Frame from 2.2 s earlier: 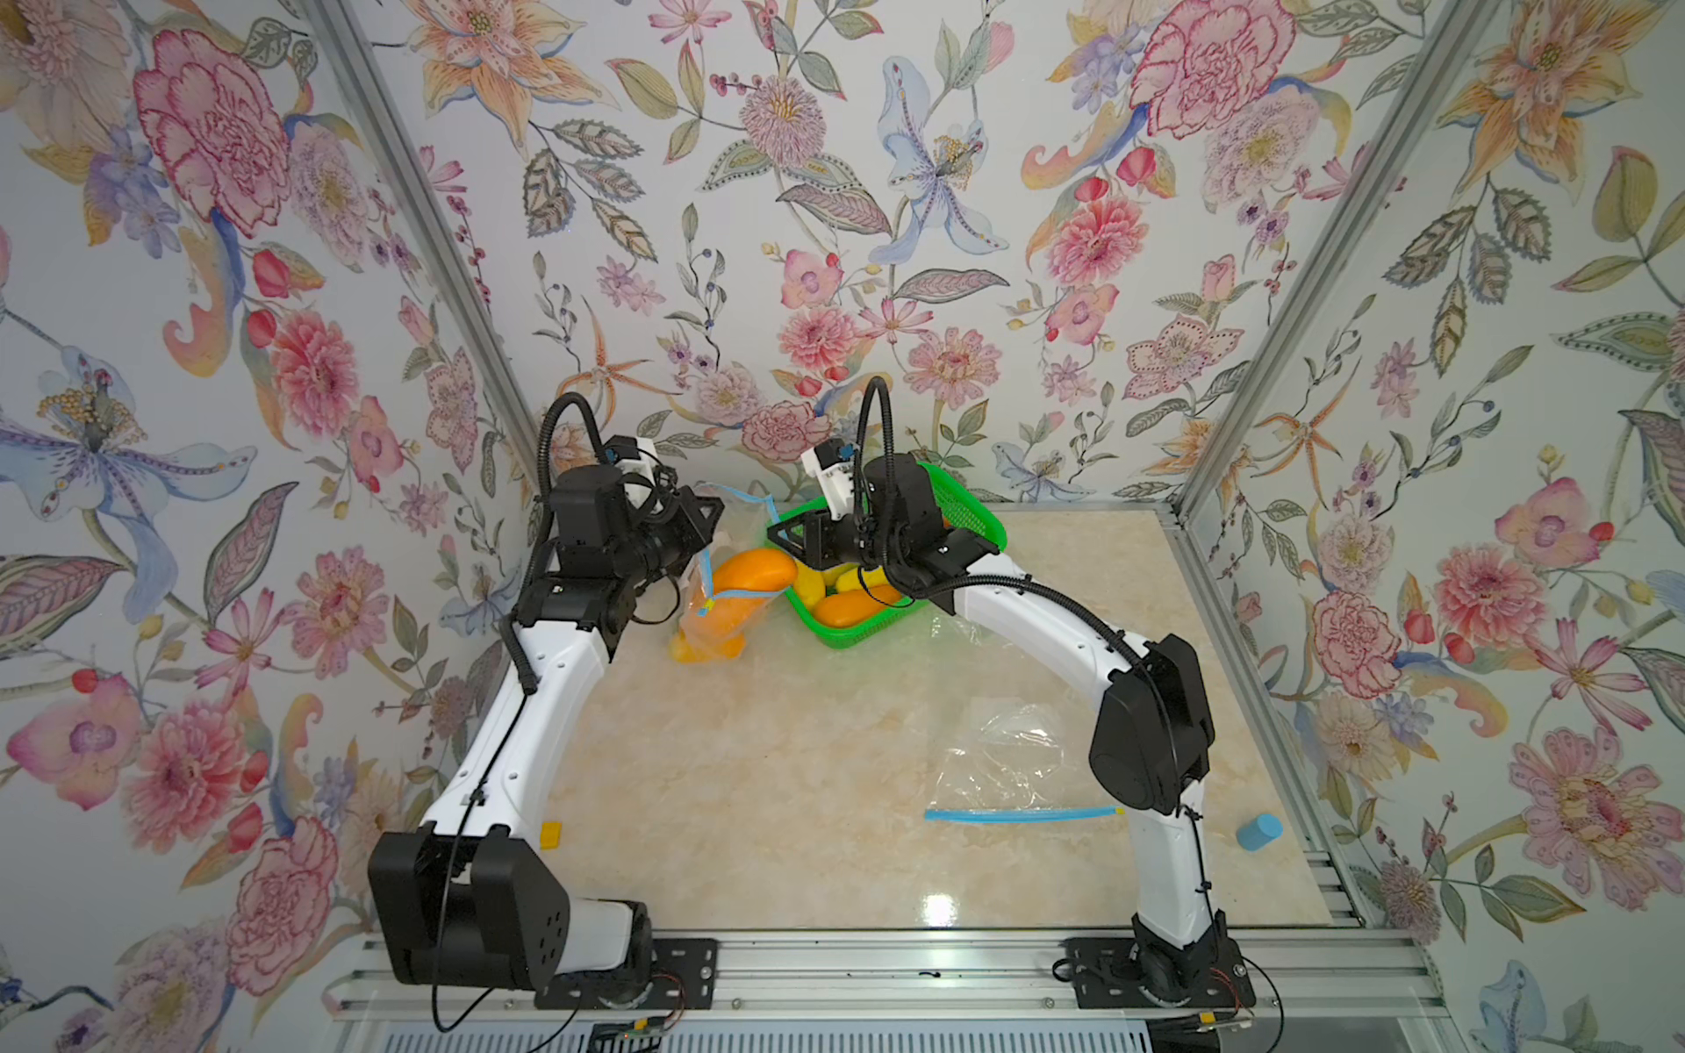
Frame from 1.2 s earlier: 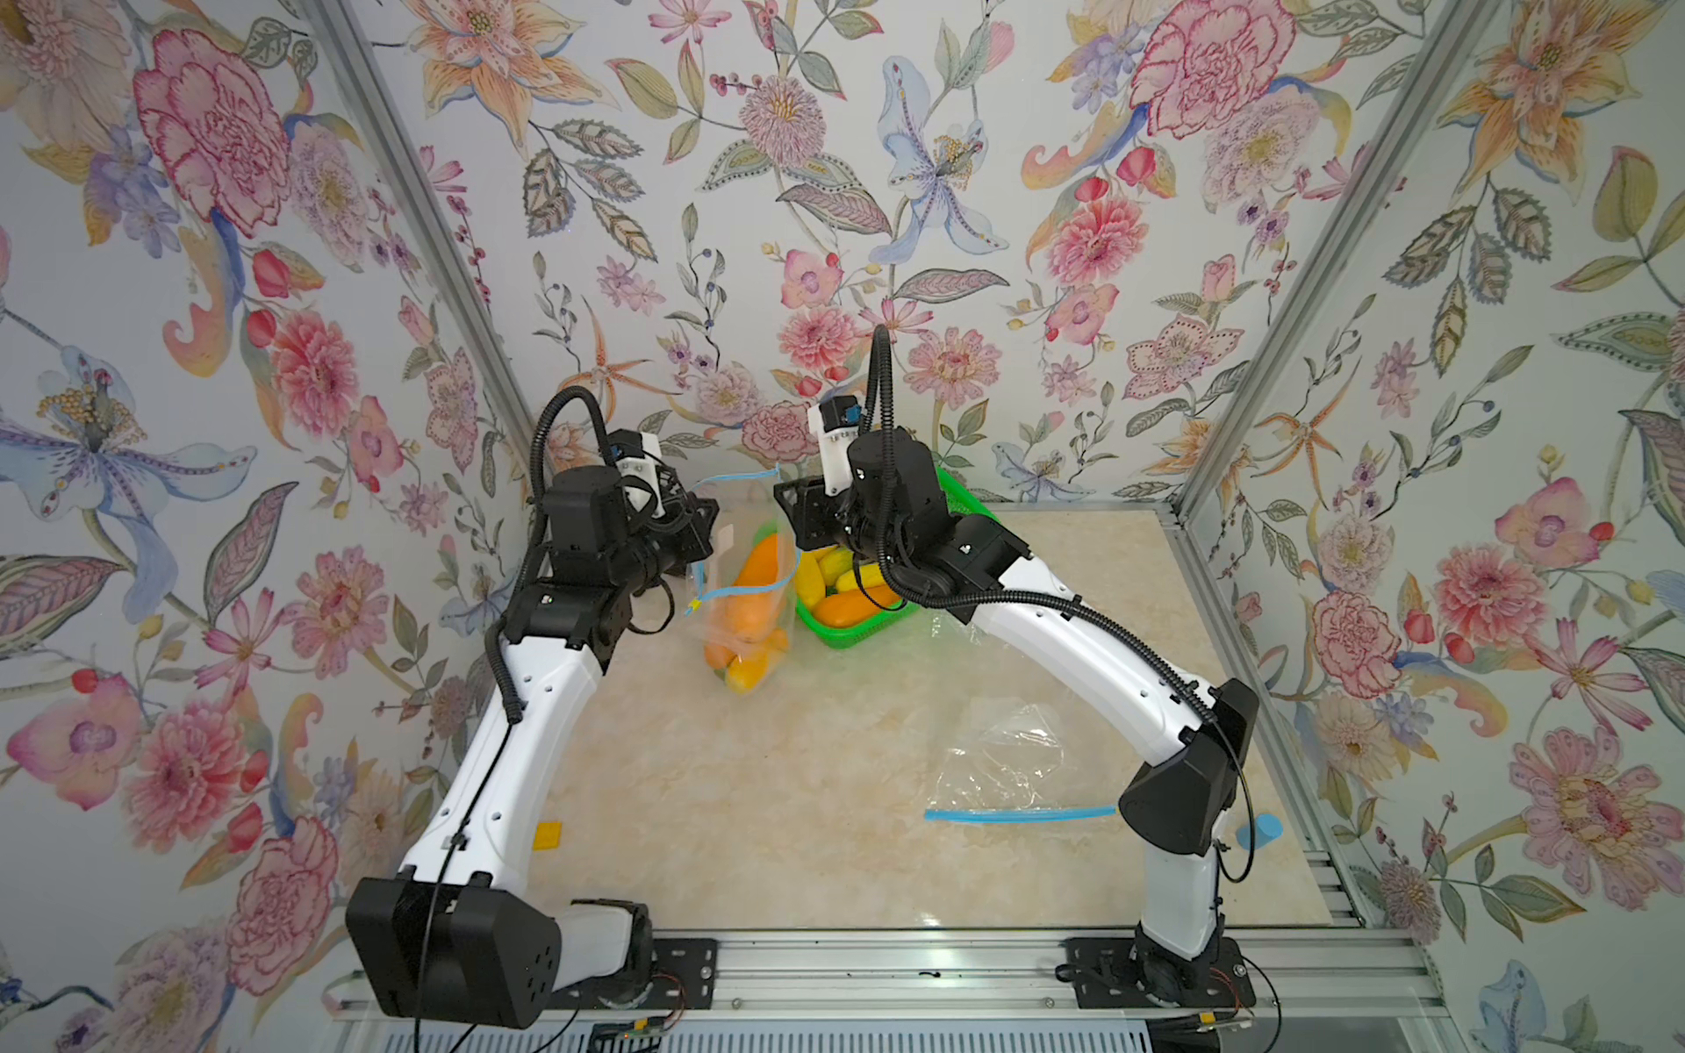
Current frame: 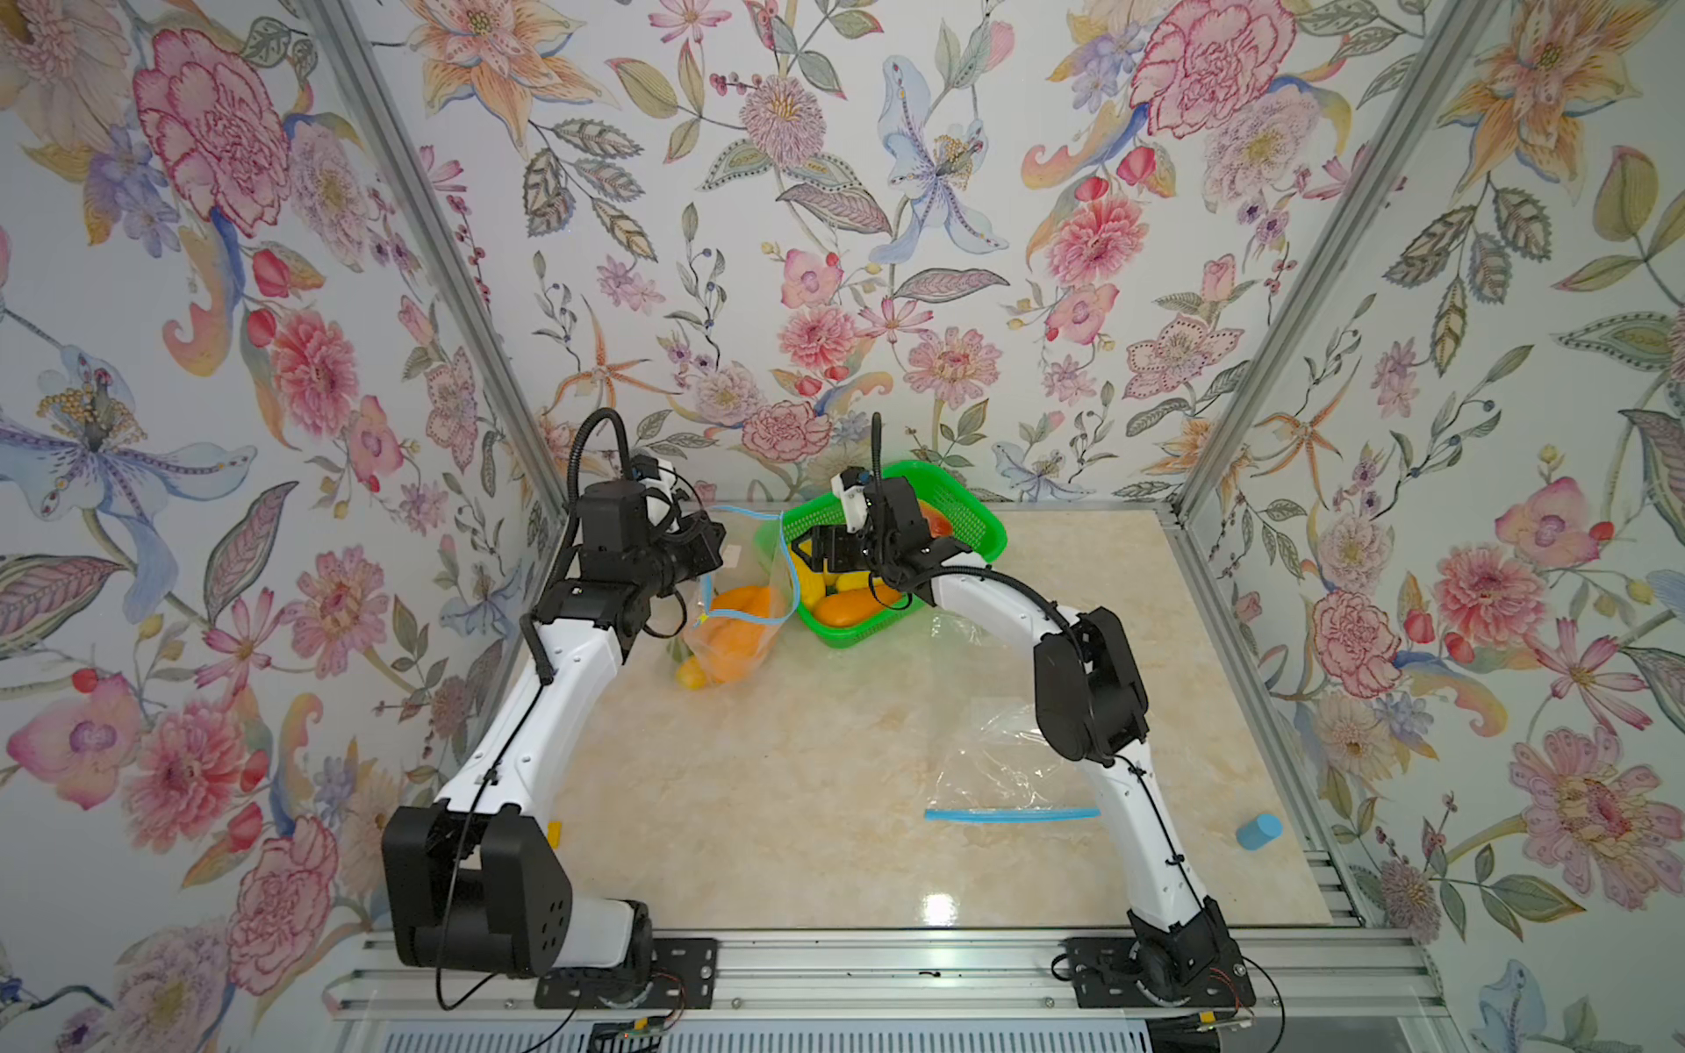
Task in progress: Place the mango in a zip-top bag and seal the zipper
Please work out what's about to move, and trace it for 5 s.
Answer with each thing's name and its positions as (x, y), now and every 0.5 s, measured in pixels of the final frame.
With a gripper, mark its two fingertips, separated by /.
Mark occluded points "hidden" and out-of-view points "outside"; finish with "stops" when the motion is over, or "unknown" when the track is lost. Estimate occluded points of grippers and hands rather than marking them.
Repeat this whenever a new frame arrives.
yellow mango: (808, 577) (806, 574) (789, 586) (768, 601) (747, 616) stops
robot's right gripper: (794, 544)/(833, 541) (798, 562)/(817, 558) (813, 532)/(828, 529) (775, 505)/(788, 494) (761, 538)/(804, 507) (860, 508)/(901, 518) (850, 544)/(884, 557) (846, 539)/(879, 551) (851, 543)/(868, 546) (842, 539)/(850, 540) (819, 529)/(858, 536)

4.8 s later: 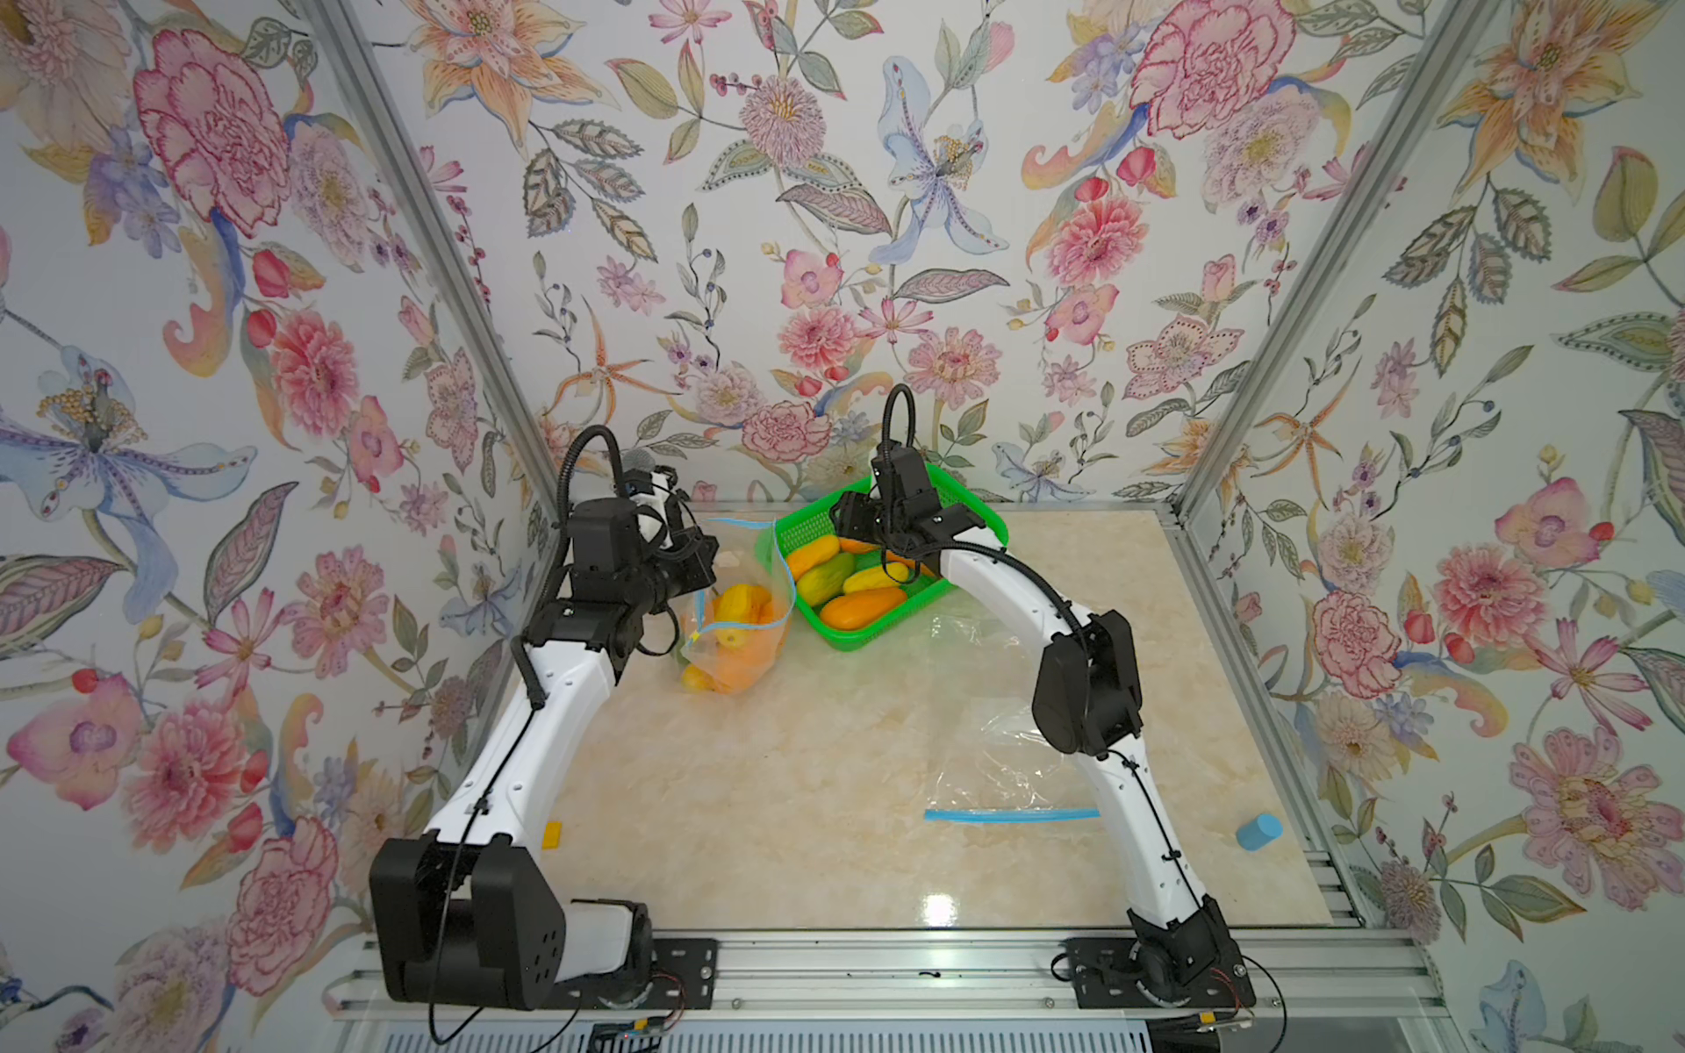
clear zip-top bag with blue zipper: (734, 605) (732, 605) (729, 605) (726, 609) (724, 612) (726, 617) (740, 631) (762, 651) (785, 671) (819, 672) (853, 673)
large orange mango: (740, 629) (737, 629) (737, 629) (732, 633) (729, 634) (732, 639) (746, 651) (765, 665) (785, 679) (824, 695) (864, 712)
yellow mango: (737, 613) (732, 616) (729, 616) (726, 620) (722, 620) (726, 623) (746, 647) (775, 682) (803, 716) (832, 715) (862, 714)
green-yellow mango: (824, 579) (821, 584) (821, 590) (816, 607) (820, 557) (786, 538) (774, 579) (797, 626) (819, 674) (849, 682) (880, 690)
yellow-orange mango: (703, 674) (700, 677) (698, 677) (688, 680) (683, 682) (690, 688) (702, 701) (715, 715) (727, 729) (765, 736) (804, 743)
small orange mango: (734, 663) (732, 663) (729, 666) (724, 668) (720, 669) (725, 675) (736, 693) (747, 716) (758, 740) (793, 744) (827, 748)
robot's left gripper: (714, 542)/(715, 541) (707, 546)/(708, 546) (706, 547)/(706, 546) (704, 546)/(705, 546) (706, 547)/(707, 546) (706, 539)/(707, 538) (708, 538)/(709, 537) (728, 546)/(729, 546) (814, 576)/(815, 577) (852, 606)/(853, 606) (848, 556)/(888, 576)
robot's right gripper: (831, 513)/(862, 519) (817, 560)/(859, 567) (803, 557)/(841, 564) (797, 590)/(825, 589) (800, 561)/(818, 559) (795, 489)/(809, 478) (732, 568)/(758, 533) (834, 572)/(868, 493) (869, 677)/(877, 595) (892, 657)/(898, 621) (922, 615)/(923, 613)

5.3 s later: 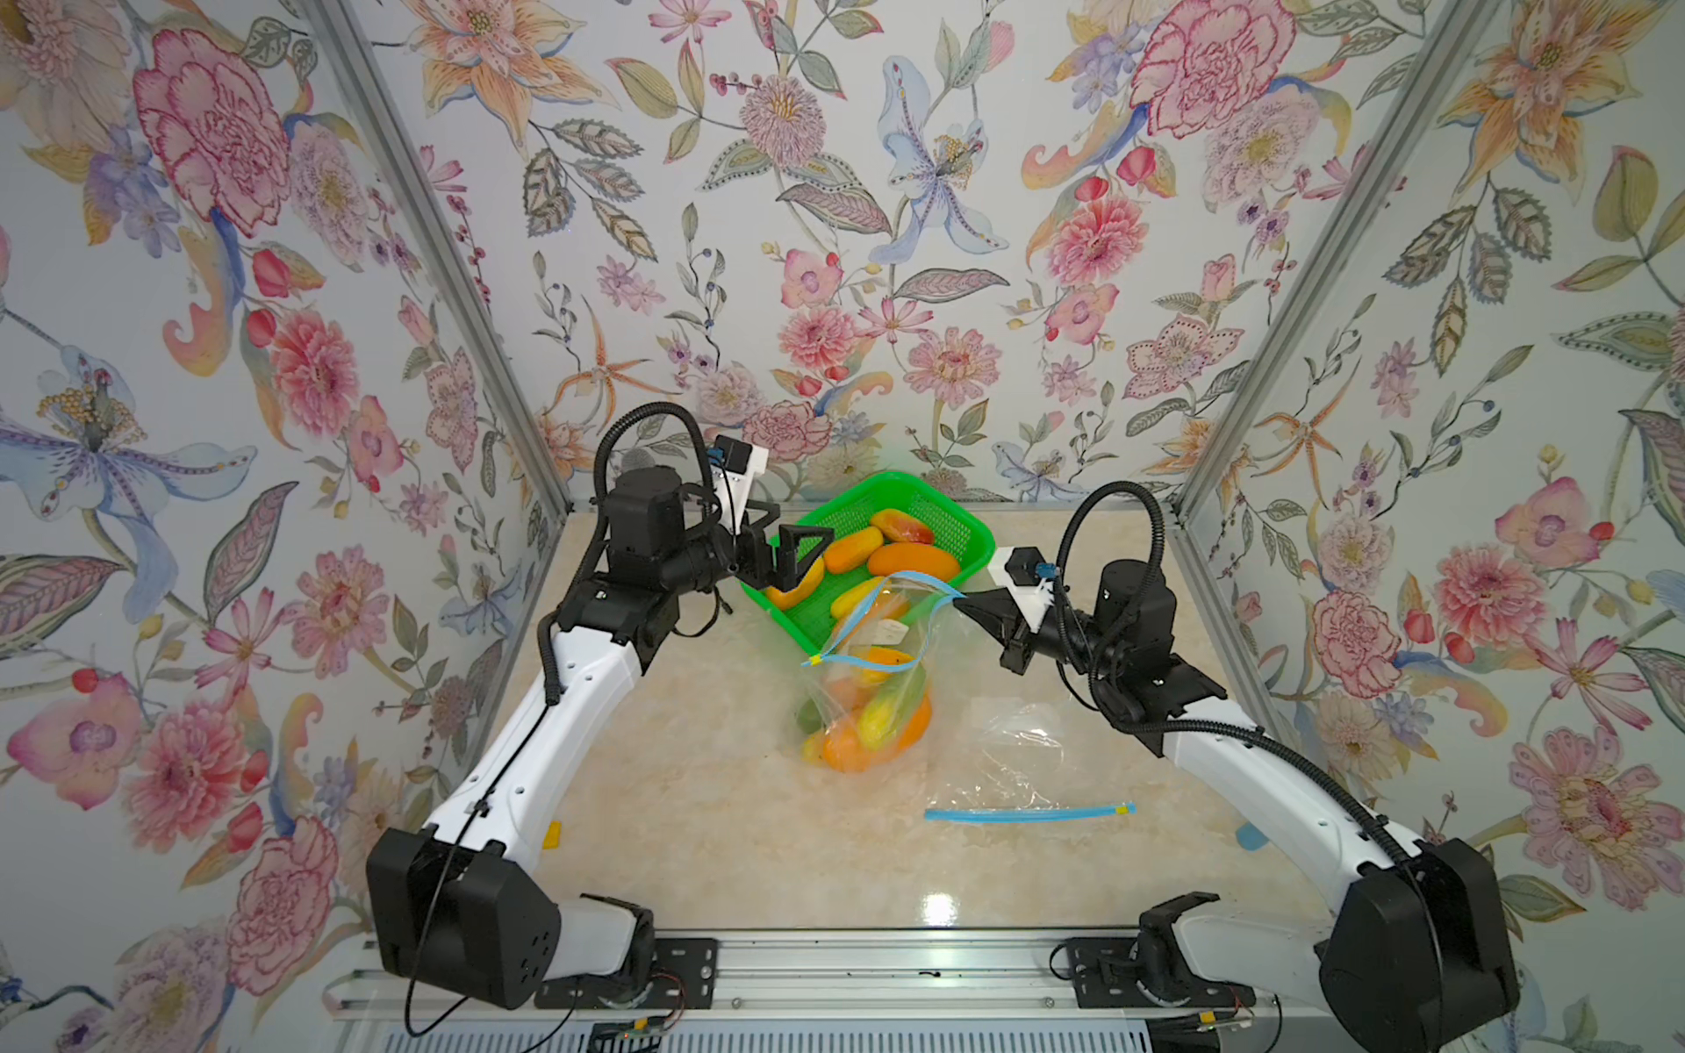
clear zip-top bag with blue zipper: (874, 674) (889, 669) (891, 667) (902, 663) (918, 659) stops
yellow mango: (879, 713) (905, 708) (907, 707) (919, 701) (936, 694) (938, 690) (942, 690) (946, 689) stops
green-yellow mango: (898, 695) (915, 687) (918, 686) (926, 681) (938, 675) (938, 672) (923, 661) stops
yellow-orange mango: (827, 748) (842, 745) (844, 743) (857, 740) (876, 735) (877, 734) (864, 732) stops
small orange mango: (848, 750) (870, 745) (875, 742) (886, 736) (902, 730) (904, 729) hidden hidden hidden hidden hidden
robot's left gripper: (784, 512)/(834, 536) (819, 629)/(858, 692) (835, 617)/(861, 652) (846, 603)/(868, 636) (853, 644)/(883, 696) (880, 646)/(886, 656) (864, 598)/(865, 599) (859, 595)/(860, 596) (880, 594)/(880, 595) (887, 584)/(887, 585) (888, 582)/(889, 583)
robot's right gripper: (957, 599)/(958, 598) (979, 589)/(980, 588) (982, 586)/(983, 585) (1003, 576)/(1004, 576) (1003, 574)/(1004, 573) (1002, 573)/(1003, 572) (1022, 571)/(1023, 570) (1004, 589)/(1023, 567) (926, 585)/(930, 543) (892, 586)/(891, 550) (886, 592)/(885, 575)

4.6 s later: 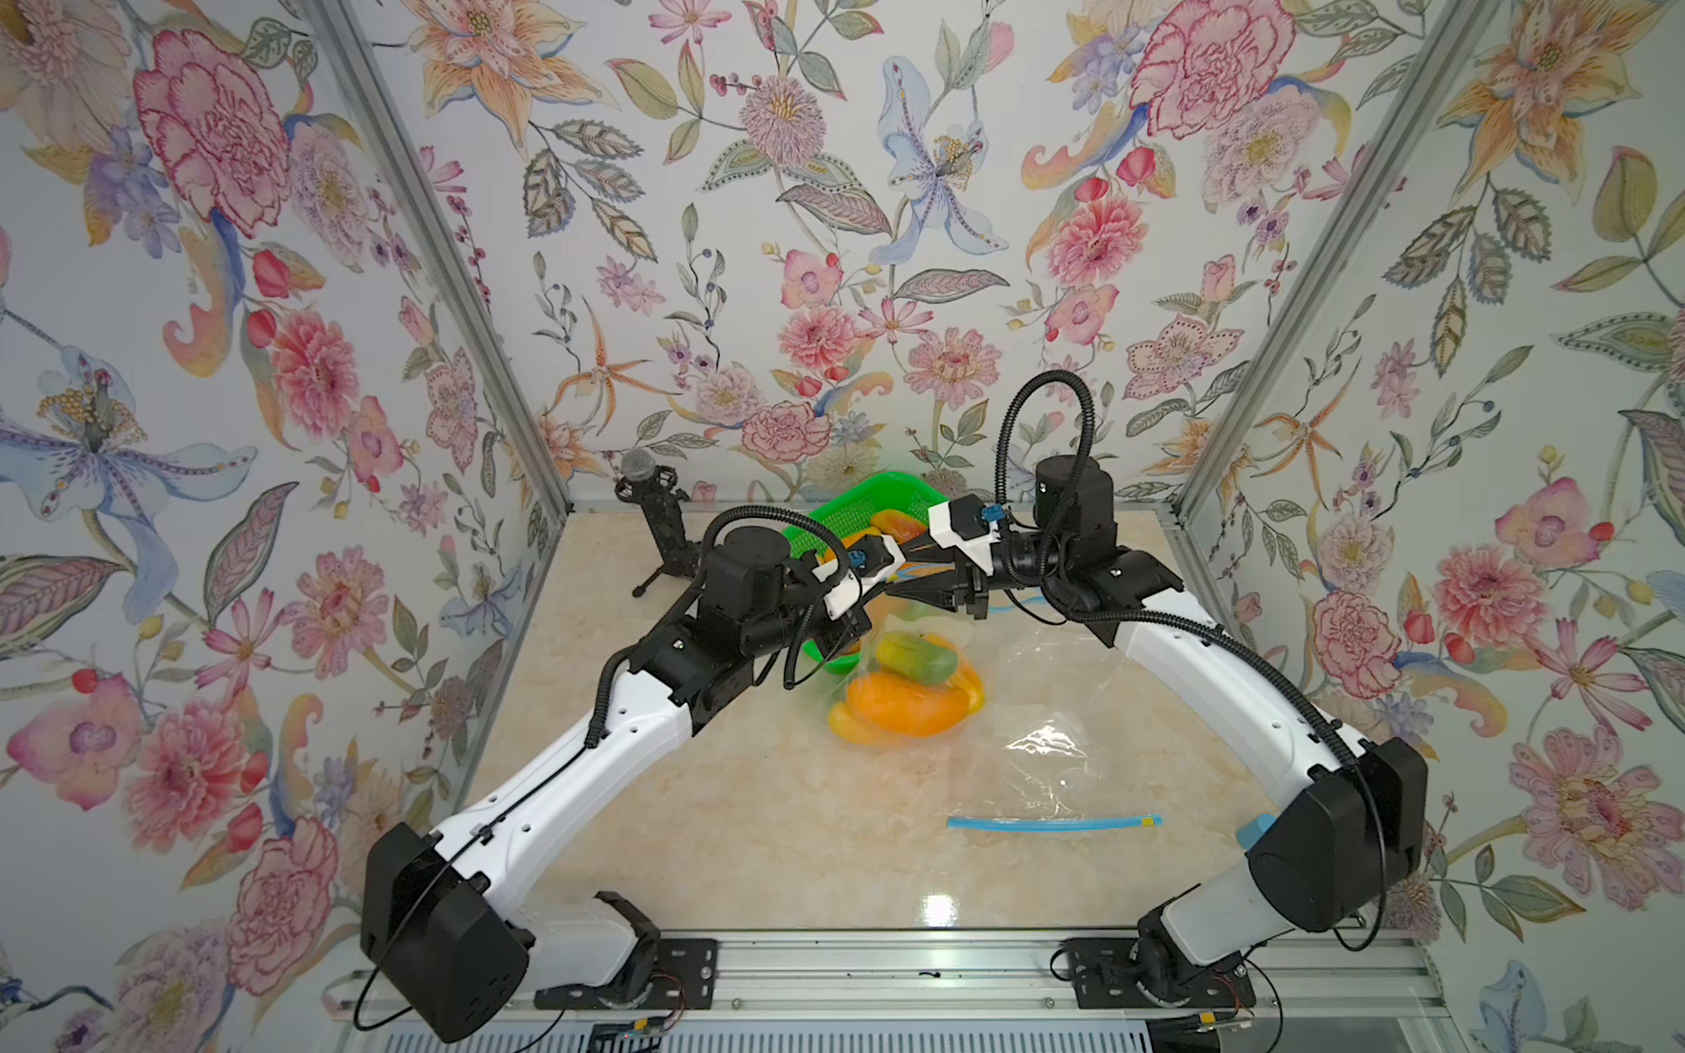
clear zip-top bag with blue zipper: (916, 658) (916, 658) (915, 658) (911, 655) (885, 661) (848, 653) (684, 627) (632, 605) stops
large orange mango: (908, 700) (908, 700) (907, 698) (898, 698) (861, 708) (821, 703) (674, 677) (653, 650) stops
yellow mango: (956, 687) (956, 687) (954, 686) (948, 682) (919, 690) (877, 687) (716, 640) (682, 621) stops
green-yellow mango: (914, 658) (914, 658) (912, 655) (903, 655) (869, 661) (829, 653) (669, 624) (629, 611) stops
yellow-orange mango: (866, 721) (866, 721) (865, 719) (861, 719) (835, 745) (790, 737) (656, 719) (653, 700) stops
small orange mango: hidden hidden hidden hidden (903, 732) (864, 729) (713, 679) (700, 658) stops
robot's left gripper: (888, 582)/(889, 583) (888, 583)/(889, 584) (888, 583)/(888, 584) (862, 580)/(863, 581) (813, 572)/(814, 573) (782, 563)/(783, 564) (602, 566)/(603, 566) (552, 578)/(555, 577) (532, 597)/(533, 597) (510, 642)/(554, 610) (575, 595)/(639, 566)
robot's right gripper: (886, 587)/(884, 556) (887, 588)/(887, 575) (893, 584)/(893, 579) (941, 587)/(941, 583) (997, 589)/(999, 585) (974, 605)/(987, 574) (930, 719)/(946, 640) (986, 803)/(980, 726) (1020, 833)/(1007, 756) (1035, 837)/(1024, 761) (1039, 821)/(1032, 754)

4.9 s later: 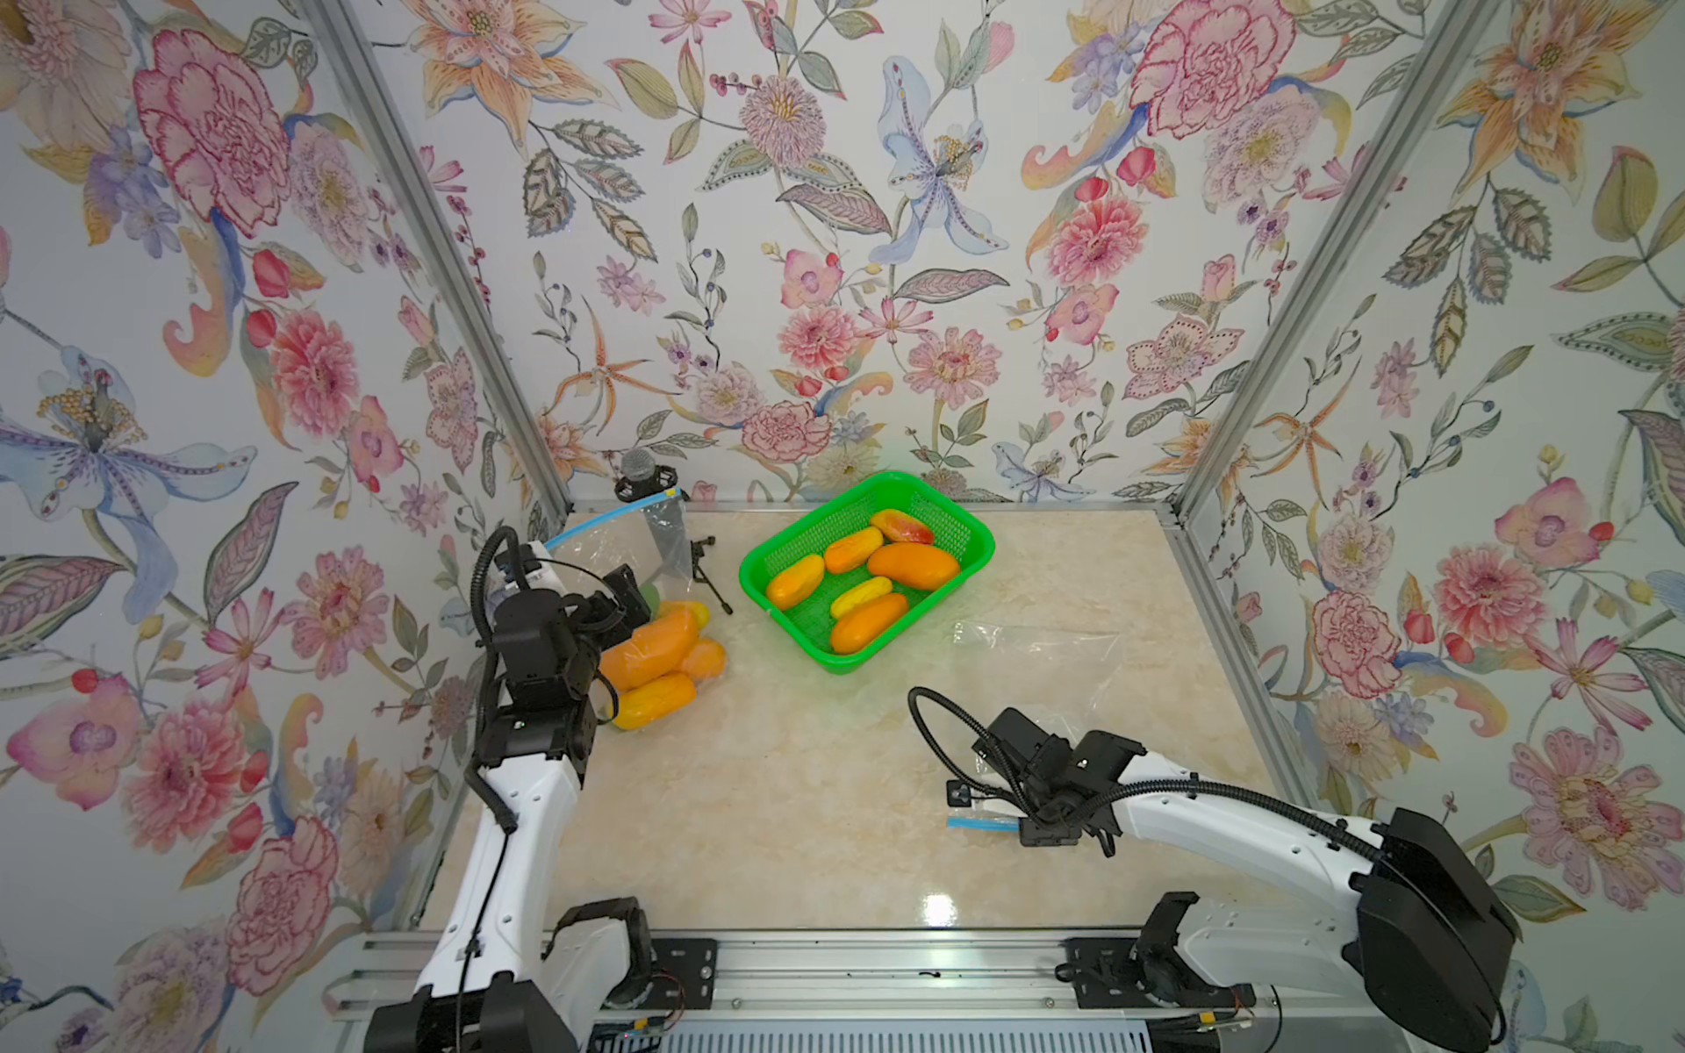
clear zip-top bag with blue zipper: (1040, 729) (1042, 728) (1045, 715) (1049, 687) (1051, 675) (1052, 667) (1051, 657) (1007, 647) (948, 641) (937, 631) (934, 635)
robot's left gripper: (564, 600)/(627, 569) (597, 596)/(659, 571) (599, 593)/(660, 570) (602, 596)/(662, 572) (609, 593)/(669, 572) (644, 594)/(702, 579) (643, 594)/(702, 579) (719, 588)/(768, 582) (809, 586)/(855, 585) (784, 616)/(824, 605) (836, 585)/(852, 583)
robot's right gripper: (1039, 819)/(1032, 759) (1045, 823)/(1037, 749) (1052, 816)/(1044, 748) (1033, 762)/(1031, 750) (1015, 778)/(1017, 720) (1018, 763)/(1026, 715) (1012, 733)/(1012, 731) (946, 661)/(947, 660) (869, 640)/(870, 638) (867, 654)/(868, 653) (859, 655)/(860, 654)

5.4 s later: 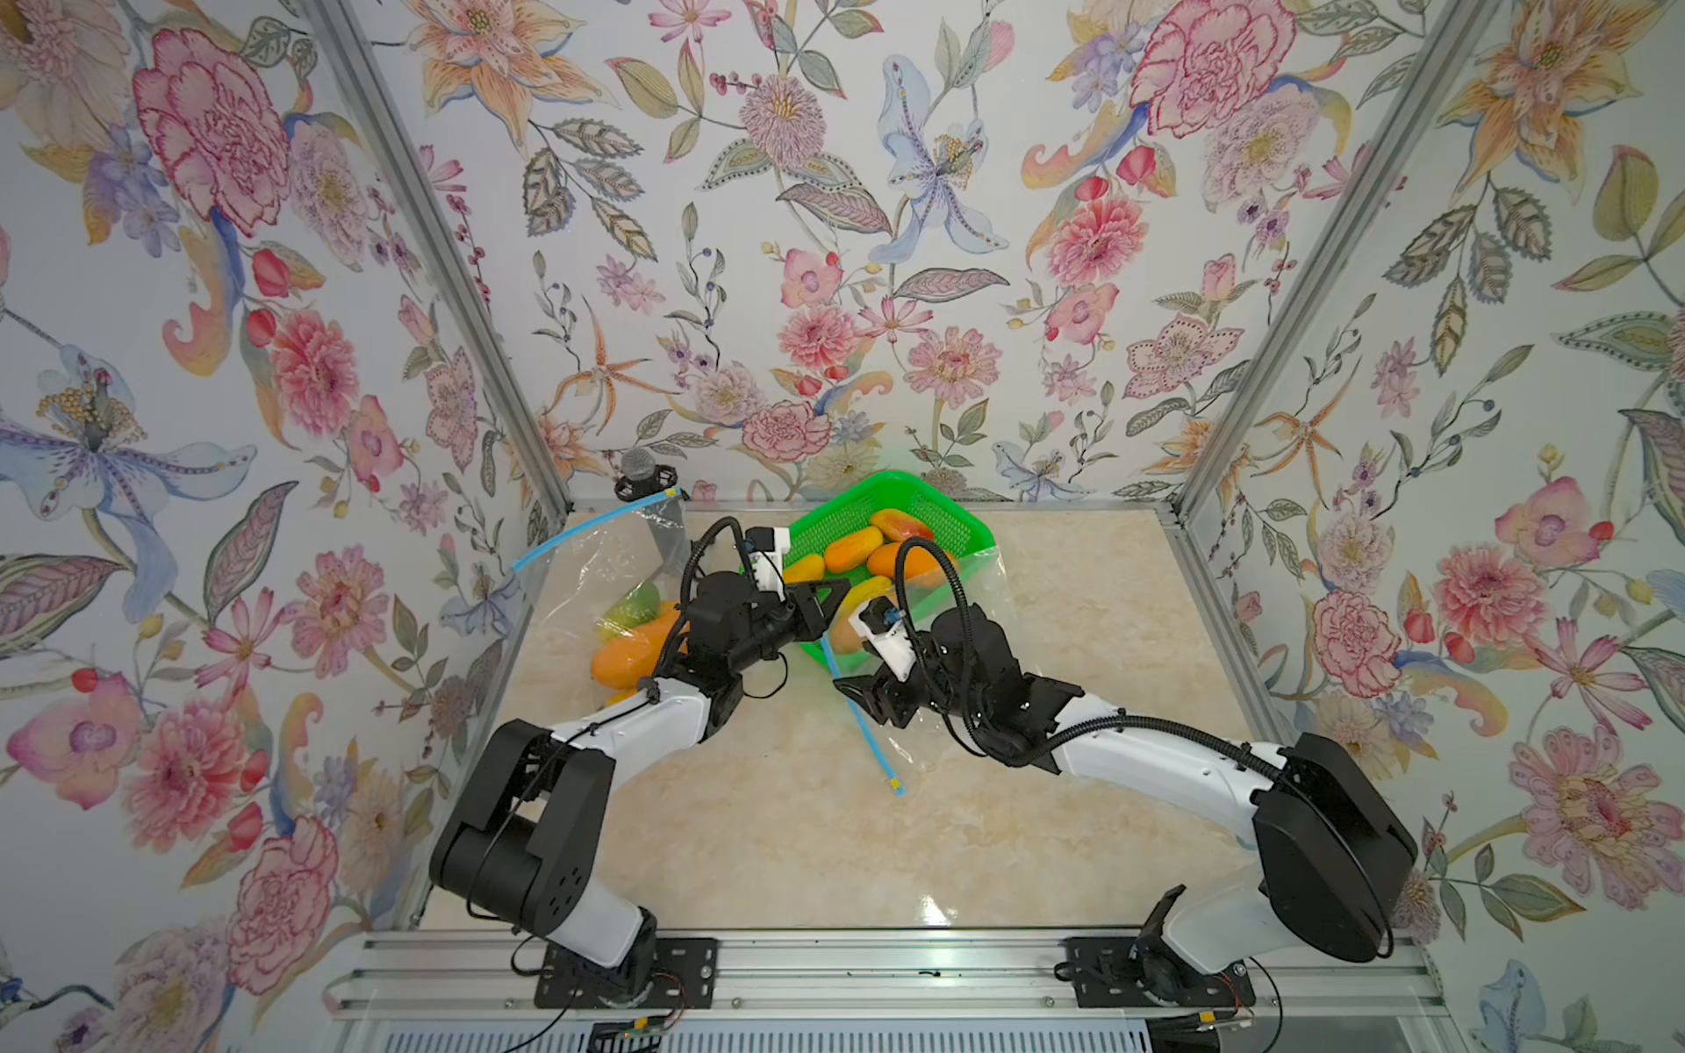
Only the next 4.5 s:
clear zip-top bag with blue zipper: (932, 661) (936, 665) (943, 669) (956, 678) (969, 681) stops
robot's left gripper: (842, 585)/(850, 584) (787, 604)/(829, 597) (775, 655)/(818, 647) (787, 661)/(827, 656) (789, 664)/(829, 658) (813, 675)/(848, 672) (813, 675)/(848, 672) (813, 681)/(848, 677) (813, 682)/(848, 678) (847, 670)/(876, 665)
robot's right gripper: (837, 681)/(863, 647) (854, 725)/(888, 681) (877, 741)/(911, 692) (938, 715)/(980, 664) (947, 714)/(949, 712) (926, 709)/(956, 682) (894, 753)/(924, 721) (909, 736)/(921, 725) (914, 729)/(915, 728) (905, 724)/(906, 723)

